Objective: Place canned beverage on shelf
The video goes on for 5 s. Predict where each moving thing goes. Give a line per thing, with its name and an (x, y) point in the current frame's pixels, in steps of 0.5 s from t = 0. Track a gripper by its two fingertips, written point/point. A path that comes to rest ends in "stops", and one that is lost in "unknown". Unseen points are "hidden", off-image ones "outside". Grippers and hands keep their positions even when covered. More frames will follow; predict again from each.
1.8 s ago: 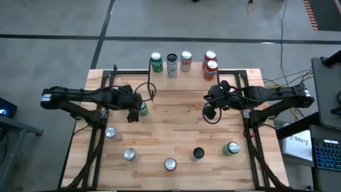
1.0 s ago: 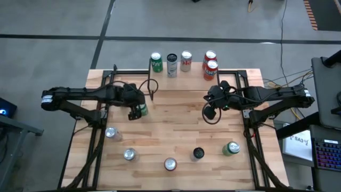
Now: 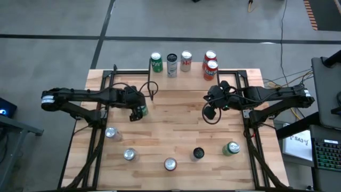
green Sprite can: (142, 108) (142, 108) (142, 108) (142, 109) (145, 111) (153, 111) (161, 101) (162, 94) (160, 87) (160, 81) (160, 81)
robot's left gripper: (140, 99)/(141, 111) (141, 100)/(142, 112) (142, 101)/(143, 113) (142, 102)/(143, 112) (146, 105)/(146, 116) (154, 103)/(153, 114) (161, 91)/(159, 104) (163, 84)/(160, 96) (161, 77)/(159, 89) (159, 72)/(157, 83) (161, 74)/(159, 85)

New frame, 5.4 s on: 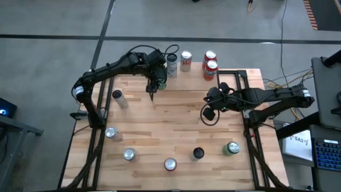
robot's left gripper: (161, 73)/(159, 85) (161, 73)/(159, 85) (162, 72)/(160, 84) (162, 72)/(160, 84) (162, 72)/(160, 85) (162, 71)/(160, 84) (161, 70)/(160, 83) (161, 70)/(160, 83) (161, 69)/(160, 83) (161, 69)/(159, 84) (161, 66)/(159, 80)

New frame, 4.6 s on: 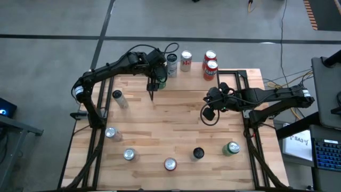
robot's left gripper: (161, 69)/(159, 84) (161, 64)/(159, 79) (158, 63)/(158, 79) (156, 67)/(158, 83) (147, 72)/(153, 87) (146, 77)/(152, 91) (143, 79)/(150, 91) (147, 84)/(150, 89) (158, 89)/(158, 90) (163, 88)/(163, 88) (164, 85)/(164, 85)
robot's right gripper: (203, 99)/(204, 99) (203, 99)/(204, 99) (203, 99)/(203, 99) (198, 100)/(198, 100) (187, 95)/(187, 95) (179, 85)/(179, 85) (172, 77)/(172, 77) (169, 74)/(169, 74) (169, 76)/(170, 76) stops

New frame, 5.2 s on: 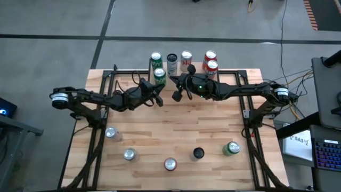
robot's left gripper: (164, 84)/(164, 84) (162, 82)/(162, 82) (160, 80)/(160, 80) (163, 84)/(163, 84) (164, 84)/(164, 84) (167, 83)/(167, 83) (165, 80)/(165, 80) (164, 79)/(164, 79) (163, 78)/(163, 78) (166, 85)/(166, 85) (160, 93)/(160, 93)
robot's right gripper: (170, 77)/(170, 77) (170, 78)/(170, 77) (171, 78)/(171, 78) (171, 80)/(171, 79) (171, 80)/(171, 80) (171, 80)/(172, 80) (172, 80)/(172, 80) (172, 81)/(172, 80) (172, 81)/(172, 80) (172, 81)/(172, 81) (174, 87)/(174, 87)

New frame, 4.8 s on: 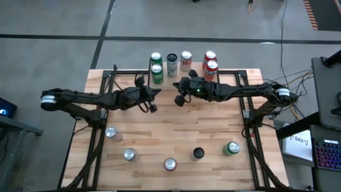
robot's left gripper: (161, 90)/(161, 90) (160, 92)/(160, 92) (160, 85)/(160, 85) (159, 82)/(159, 82) (161, 81)/(161, 81) (162, 79)/(162, 79) (159, 83)/(159, 83) (157, 81)/(157, 81) (158, 78)/(158, 78) (157, 76)/(157, 76) (158, 81)/(158, 81)
robot's right gripper: (173, 84)/(173, 84) (181, 94)/(181, 94) (188, 100)/(188, 100) stops

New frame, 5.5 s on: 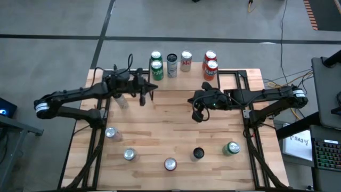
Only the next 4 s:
robot's left gripper: (158, 87)/(158, 87) (159, 104)/(159, 104) (160, 114)/(160, 114) (162, 114)/(162, 114) (165, 114)/(165, 114) (167, 116)/(167, 116) (164, 129)/(164, 129) (162, 133)/(162, 133) (164, 132)/(164, 132)
robot's right gripper: (188, 101)/(188, 101) (184, 111)/(184, 111) (182, 129)/(182, 128) (189, 136)/(189, 136) (197, 142)/(197, 142) (204, 152)/(204, 152) (202, 154)/(202, 154) (201, 152)/(201, 151) (201, 159)/(202, 149)

